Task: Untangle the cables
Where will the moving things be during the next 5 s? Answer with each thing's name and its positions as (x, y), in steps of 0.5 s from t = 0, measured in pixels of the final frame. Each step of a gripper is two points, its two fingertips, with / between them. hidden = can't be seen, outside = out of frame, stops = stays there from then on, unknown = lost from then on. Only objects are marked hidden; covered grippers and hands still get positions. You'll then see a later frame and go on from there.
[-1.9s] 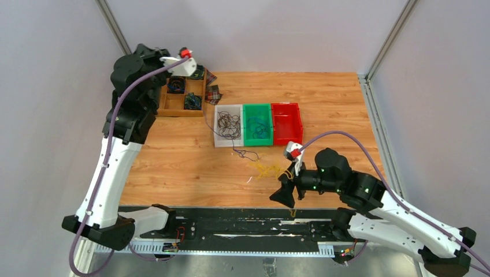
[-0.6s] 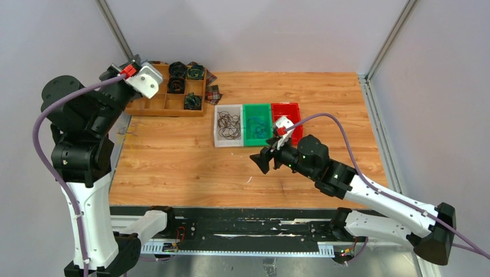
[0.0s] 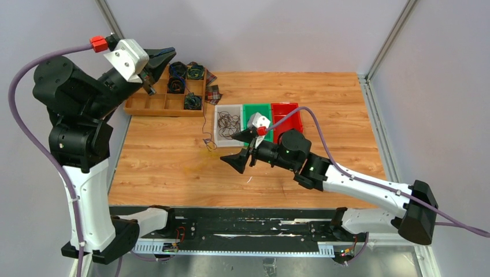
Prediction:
thin blue cable: (202, 119) (204, 101) (198, 91) (190, 91) (178, 83) (160, 76) (135, 74) (127, 86) (128, 94) (156, 86) (187, 113)
thin yellow cable: (204, 157) (214, 163) (214, 164) (220, 164) (234, 168) (243, 169) (245, 166) (263, 154) (273, 150) (255, 158) (247, 158)
robot's left gripper: (176, 50)/(176, 50) (186, 43)/(186, 43) (186, 43)/(186, 43) (172, 35)/(173, 35) (143, 11)/(143, 11) outside outside outside outside outside (157, 22)/(157, 22)
robot's right gripper: (220, 157)/(230, 138) (210, 144)/(222, 125) (199, 139)/(208, 126) (216, 148)/(221, 142) (236, 164)/(240, 161) (250, 168)/(251, 168) (258, 169)/(259, 169) (284, 162)/(284, 162) (307, 162)/(307, 163) (283, 158)/(291, 157) (271, 164)/(279, 159)

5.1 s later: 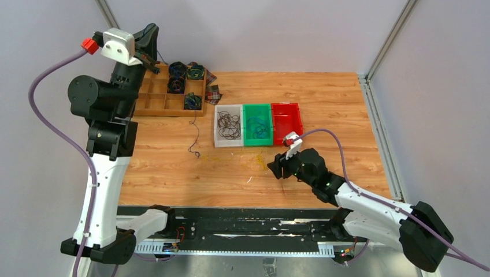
thin blue cable: (190, 116) (189, 139) (184, 157) (177, 164) (171, 168) (166, 172) (170, 167) (173, 165) (175, 163) (181, 164) (187, 165)
thin yellow cable: (247, 158) (226, 163) (216, 163) (216, 161) (218, 160) (221, 159) (222, 159) (223, 159) (228, 158) (232, 158) (236, 159)
robot's left gripper: (156, 25)/(156, 25) (163, 77)/(163, 77) (164, 125)/(173, 130) (186, 150)/(192, 161) (195, 156)/(197, 161) (199, 159)/(199, 162) (203, 159)/(203, 159) (212, 147)/(213, 151) (205, 155)/(207, 163) (207, 159)/(208, 163) (226, 151)/(226, 151)
robot's right gripper: (268, 164)/(276, 158) (221, 167)/(225, 159) (206, 167)/(210, 159) (206, 165)/(206, 164) (213, 165)/(213, 164) (221, 161)/(224, 157) (231, 163)/(235, 160) (229, 158)/(234, 153) (242, 161)/(248, 156) (246, 161)/(252, 155) (246, 160)/(252, 155)

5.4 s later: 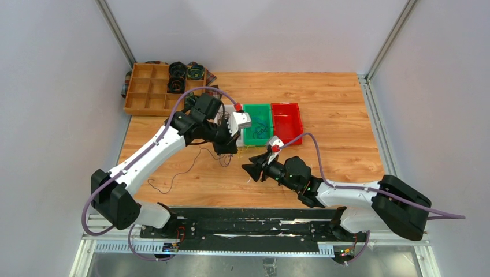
thin blue cable: (192, 167) (200, 175) (205, 178) (207, 178) (207, 177) (206, 175) (210, 174) (221, 178) stops
thin yellow cable: (239, 159) (243, 155) (247, 150) (251, 150) (251, 157) (255, 166) (259, 173) (262, 176) (260, 174) stops
robot's left gripper: (237, 152)/(237, 152) (244, 148)/(244, 148) (245, 145)/(245, 145) (243, 147)/(243, 147) (240, 153)/(240, 153) (240, 157)/(240, 159) (234, 150)/(234, 169) (231, 155)/(230, 172) (236, 157)/(235, 174) (238, 150)/(240, 167) (241, 160)/(241, 166)
robot's right gripper: (242, 165)/(248, 159) (235, 165)/(240, 159) (234, 158)/(238, 154) (252, 152)/(263, 142) (239, 151)/(248, 139) (243, 146)/(243, 145) (259, 145)/(259, 145) (256, 146)/(257, 146) (252, 144)/(252, 144) (254, 140)/(254, 140) (254, 140)/(254, 139)

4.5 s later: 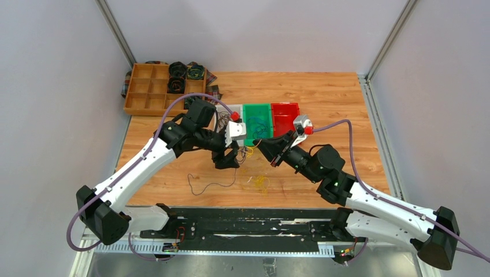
thin blue cable: (222, 177) (222, 177) (221, 176) (216, 173) (212, 170) stops
thin yellow cable: (258, 171) (259, 172) (265, 169) (273, 165) (296, 148) (299, 156) (289, 157) (282, 157) stops
robot's left gripper: (239, 150)/(240, 166) (241, 161)/(241, 165) (235, 162)/(235, 162) (221, 160)/(221, 161) (212, 151)/(212, 151) (215, 155)/(215, 155) (221, 151)/(221, 151) (221, 151)/(221, 151) (219, 152)/(219, 152) (217, 152)/(217, 152) (210, 152)/(210, 152)
robot's right gripper: (254, 140)/(254, 140) (254, 139)/(254, 139) (271, 133)/(271, 133) (286, 132)/(286, 132) (311, 130)/(311, 130) (281, 142)/(287, 140) (262, 147)/(268, 141) (228, 143)/(233, 136) (221, 141)/(225, 136) (222, 145)/(222, 144) (236, 136)/(236, 136)

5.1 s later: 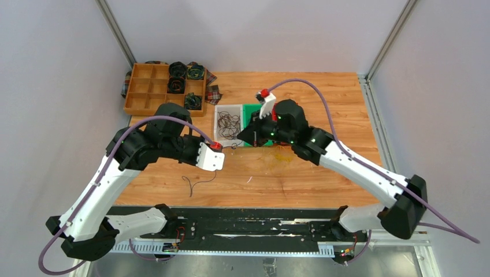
thin blue cable: (211, 169) (207, 168) (205, 166) (219, 156) (220, 152) (220, 160) (220, 166) (219, 167) (218, 170) (216, 167) (216, 165)
thin yellow cable: (280, 156) (269, 159) (260, 162) (259, 163) (255, 164) (252, 164) (251, 168) (249, 172) (246, 175) stops
robot's left gripper: (209, 152)/(209, 152) (205, 153)/(205, 153) (205, 150)/(205, 151) (213, 131)/(213, 131) (215, 124)/(215, 124) (218, 137)/(218, 137) (217, 139)/(217, 140) (216, 142)/(216, 142) (212, 144)/(212, 144) (212, 141)/(212, 141) (211, 140)/(211, 140)
robot's right gripper: (238, 136)/(238, 136) (252, 137)/(252, 137) (260, 139)/(260, 139) (262, 142)/(262, 142) (248, 156)/(253, 151) (240, 146)/(247, 134) (226, 149)/(228, 142) (222, 152)/(229, 138) (231, 154)/(238, 142) (215, 162)/(221, 152) (217, 145)/(223, 142)

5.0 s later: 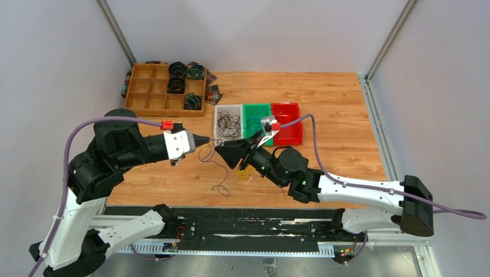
thin blue cable: (216, 165) (215, 164) (220, 164) (218, 168) (215, 172) (215, 175) (220, 175) (217, 175) (218, 174) (221, 169) (220, 168)
robot's left gripper: (211, 140)/(211, 140) (211, 137)/(211, 137) (202, 139)/(207, 156) (215, 145)/(214, 161) (218, 154)/(217, 156) (215, 157)/(214, 165) (216, 155)/(216, 160) (214, 161)/(214, 161) (218, 155)/(218, 155) (222, 145)/(222, 145) (224, 146)/(224, 146)
robot's right gripper: (215, 147)/(222, 143) (214, 145)/(216, 144) (227, 143)/(227, 143) (221, 157)/(222, 157) (220, 161)/(220, 160) (219, 162)/(219, 162) (216, 163)/(216, 162) (221, 166)/(222, 164) (230, 164)/(235, 151) (224, 151)/(229, 145) (221, 148)/(226, 143)

